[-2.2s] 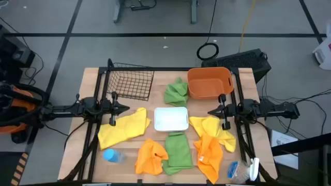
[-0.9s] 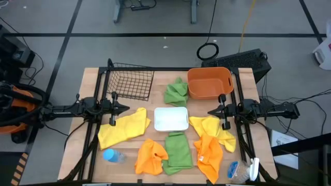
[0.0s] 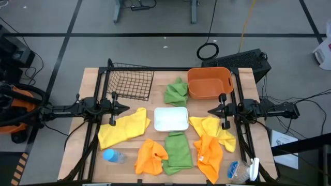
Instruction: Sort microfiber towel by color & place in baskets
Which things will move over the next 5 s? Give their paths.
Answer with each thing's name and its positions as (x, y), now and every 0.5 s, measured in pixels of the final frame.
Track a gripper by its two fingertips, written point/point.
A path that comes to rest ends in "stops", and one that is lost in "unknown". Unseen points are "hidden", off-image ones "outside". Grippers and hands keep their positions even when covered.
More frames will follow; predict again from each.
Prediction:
robot's right gripper: (208, 111)/(208, 111) (208, 111)/(208, 111) (208, 111)/(208, 111) (214, 104)/(214, 104) (214, 96)/(214, 96) (203, 97)/(203, 97) (196, 110)/(196, 110) (202, 118)/(202, 118) (207, 124)/(208, 122) (208, 127)/(214, 120) (203, 130)/(210, 124)

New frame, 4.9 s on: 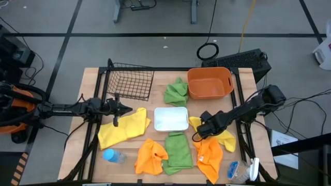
crumpled yellow towel: (213, 132) (211, 131) (204, 125) (195, 117) (185, 111) (173, 113) (168, 114) (165, 114) (162, 113) stops
robot's left gripper: (132, 110)/(132, 111) (133, 110)/(133, 111) (133, 110)/(133, 111) (132, 107)/(132, 108) (132, 106)/(132, 107) (150, 112)/(149, 121) (160, 124)/(159, 139) (164, 127)/(166, 139) (162, 113)/(167, 124) (161, 109)/(167, 122) (169, 115)/(171, 128)
robot's right gripper: (205, 128)/(213, 122) (205, 125)/(206, 124) (202, 124)/(203, 124) (196, 117)/(197, 116) (189, 109)/(189, 109) (175, 113)/(175, 112) (170, 115)/(170, 114) (168, 115)/(168, 113) (164, 116)/(165, 114) (164, 117)/(164, 116) (163, 119)/(164, 117)

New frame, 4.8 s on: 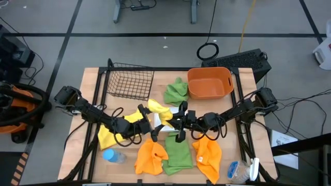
crumpled yellow towel: (161, 112) (162, 114) (160, 117) (156, 109) (153, 90) (160, 93) (161, 96) (160, 96) (166, 87) (181, 78) (186, 74)
robot's left gripper: (163, 109)/(169, 122) (170, 119)/(170, 125) (164, 126)/(164, 127) (159, 114)/(159, 115) (157, 95)/(158, 97) (164, 97)/(164, 99) (165, 101)/(165, 102) (164, 98)/(164, 106) (146, 90)/(148, 100) (141, 93)/(143, 103) (141, 95)/(143, 104)
robot's right gripper: (164, 118)/(164, 116) (163, 121)/(164, 119) (164, 125)/(165, 120) (168, 123)/(173, 113) (175, 109)/(180, 100) (167, 108)/(171, 94) (163, 104)/(166, 91) (164, 100)/(164, 97) (170, 92)/(170, 92) (187, 82)/(187, 82) (191, 79)/(191, 79)

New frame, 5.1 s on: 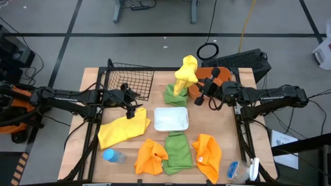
crumpled yellow towel: (186, 74) (197, 71) (205, 71) (203, 79) (202, 86) stops
robot's left gripper: (141, 95)/(143, 104) (141, 95)/(143, 105) (141, 95)/(143, 105) (141, 97)/(143, 106) (142, 99)/(143, 108) (142, 101)/(143, 110) (142, 106)/(143, 116) (139, 110)/(140, 119) (131, 109)/(133, 118) (128, 113)/(130, 121) (128, 117)/(130, 124)
robot's right gripper: (191, 78)/(191, 78) (201, 73)/(201, 73) (206, 75)/(207, 74) (201, 83)/(201, 82) (198, 87)/(201, 84) (200, 87)/(206, 82) (199, 86)/(205, 80) (195, 94)/(200, 88) (193, 106)/(196, 100) (191, 114)/(195, 108) (188, 117)/(191, 110)

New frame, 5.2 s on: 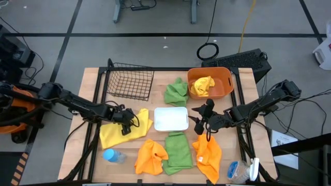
folded yellow towel: (126, 129) (130, 127) (137, 124) (143, 119) (151, 112) (151, 115) (152, 118) (152, 120) (154, 119) (168, 101) (194, 71)
robot's left gripper: (130, 119)/(131, 125) (136, 122)/(136, 122) (141, 118)/(141, 118) (145, 112)/(145, 113) (150, 106)/(150, 107) (150, 111)/(150, 112) (145, 129)/(144, 130) (144, 126)/(144, 128) (144, 124)/(143, 131) (144, 119)/(144, 127) (145, 104)/(147, 110)
robot's right gripper: (188, 116)/(191, 110) (189, 116)/(192, 110) (184, 121)/(187, 114) (170, 124)/(172, 117) (152, 125)/(160, 112) (146, 122)/(154, 112) (152, 119)/(152, 118) (156, 119)/(156, 119) (156, 121)/(156, 121) (169, 101)/(169, 101) (203, 70)/(203, 69)

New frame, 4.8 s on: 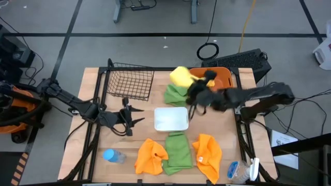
folded yellow towel: (185, 78) (207, 61) (209, 72) (206, 79) (205, 84) stops
robot's left gripper: (144, 110)/(145, 117) (148, 97)/(149, 104) (149, 93)/(151, 100) (152, 96)/(153, 103) (152, 99)/(153, 105) (152, 99)/(153, 105) (152, 99)/(153, 105) (152, 99)/(152, 106) (152, 91)/(155, 97) (167, 89)/(168, 95) (169, 86)/(171, 94)
robot's right gripper: (190, 78)/(190, 78) (214, 64)/(214, 64) (213, 74)/(213, 74) (207, 79)/(209, 78) (206, 92)/(211, 85) (202, 89)/(205, 86) (201, 91)/(201, 91) (199, 89)/(199, 89) (203, 86)/(203, 85) (194, 94)/(194, 94) (193, 105)/(193, 105)

